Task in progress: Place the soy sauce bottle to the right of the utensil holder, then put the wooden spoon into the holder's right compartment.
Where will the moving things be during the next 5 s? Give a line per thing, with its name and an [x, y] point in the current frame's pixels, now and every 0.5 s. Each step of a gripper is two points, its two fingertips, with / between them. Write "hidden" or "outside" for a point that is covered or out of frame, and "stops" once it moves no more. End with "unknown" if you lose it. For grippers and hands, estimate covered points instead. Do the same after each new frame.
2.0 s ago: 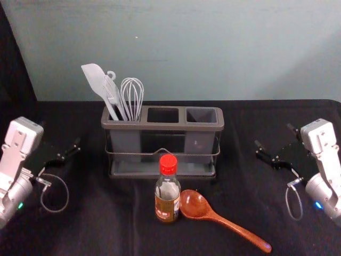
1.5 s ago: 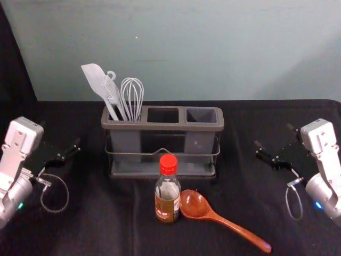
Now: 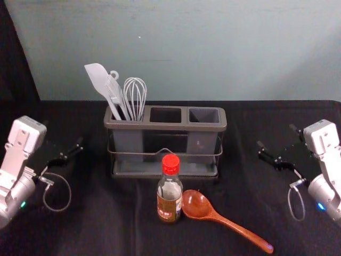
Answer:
robot's right gripper: [259, 143]/[289, 127] [259, 143]/[289, 127] [260, 139]/[292, 122] [259, 151]/[290, 132] [240, 175]/[265, 149] [201, 196]/[221, 164] [175, 200]/[193, 166] [164, 194]/[181, 159] [153, 185]/[171, 152] [153, 181]/[172, 149] [154, 180]/[172, 148]

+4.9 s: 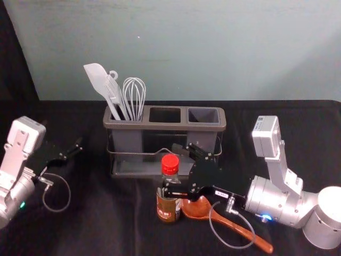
soy sauce bottle with red cap: [169, 191] [169, 191] [169, 191] [168, 191] [167, 191] [172, 192] [185, 193] [209, 187] [234, 180] [260, 172] [260, 161]
robot's right gripper: [154, 180]/[172, 148] [154, 179]/[171, 149] [158, 172]/[167, 156] [159, 170]/[166, 157] [159, 170]/[167, 157] [159, 167]/[167, 154] [175, 169]/[183, 154] [225, 175]/[234, 160] [255, 170]/[264, 157] [269, 149]/[279, 139] [262, 129]/[271, 121]

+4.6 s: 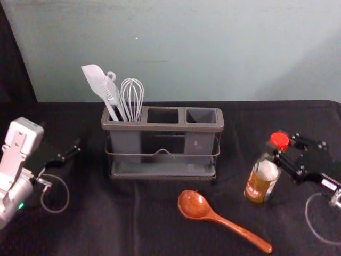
soy sauce bottle with red cap: [265, 171] [259, 159] [253, 147] [248, 139] [245, 139] [242, 138] stops
robot's right gripper: [269, 145]/[278, 135] [259, 126]/[268, 118] [248, 116]/[257, 109] [242, 113]/[251, 106] [239, 112]/[248, 104] [237, 112]/[246, 105] [237, 116]/[246, 109] [234, 118]/[248, 106] [230, 122]/[253, 103] [238, 114]/[262, 93] [224, 142]/[244, 113]

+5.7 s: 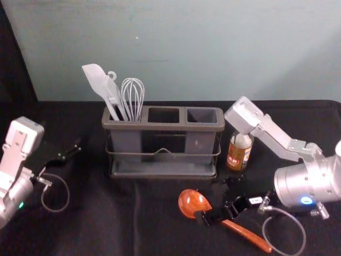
wooden spoon: [218, 218] [218, 218] [218, 218] [218, 218] [218, 218] [220, 217] [216, 222] [214, 226] stops
robot's right gripper: [198, 218]/[215, 190] [202, 226]/[217, 198] [196, 224]/[210, 195] [190, 219]/[204, 190] [185, 220]/[199, 192] [186, 222]/[200, 194] [187, 224]/[201, 196] [189, 222]/[203, 194] [184, 223]/[197, 194] [178, 225]/[190, 195] [175, 232]/[187, 201]

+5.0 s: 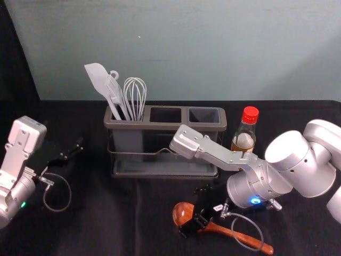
wooden spoon: [214, 227] [214, 227] [214, 223] [214, 218] [211, 204] [199, 149] [189, 89] [186, 60] [187, 65] [189, 77] [195, 86]
robot's right gripper: [175, 232]/[187, 201] [177, 235]/[188, 204] [177, 234]/[188, 203] [178, 232]/[187, 206] [175, 208]/[185, 181] [165, 149]/[180, 116] [160, 77]/[181, 44] [160, 43]/[181, 17] [159, 41]/[179, 19] [160, 54]/[179, 33] [175, 69]/[194, 47]

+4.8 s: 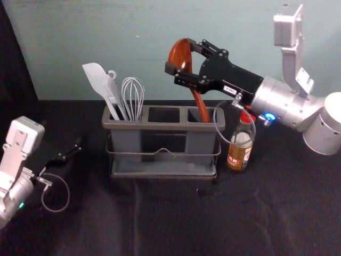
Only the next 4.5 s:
wooden spoon: [190, 83] [203, 91] [214, 103] [208, 112] [205, 118] [200, 123] [194, 123] stops
robot's right gripper: [168, 66]/[187, 44] [189, 73]/[208, 51] [203, 85]/[221, 63] [196, 93]/[214, 74] [194, 101]/[211, 82] [193, 103]/[213, 80] [196, 105]/[218, 81] [217, 123]/[245, 100] [230, 153]/[263, 139] [234, 158]/[269, 146]

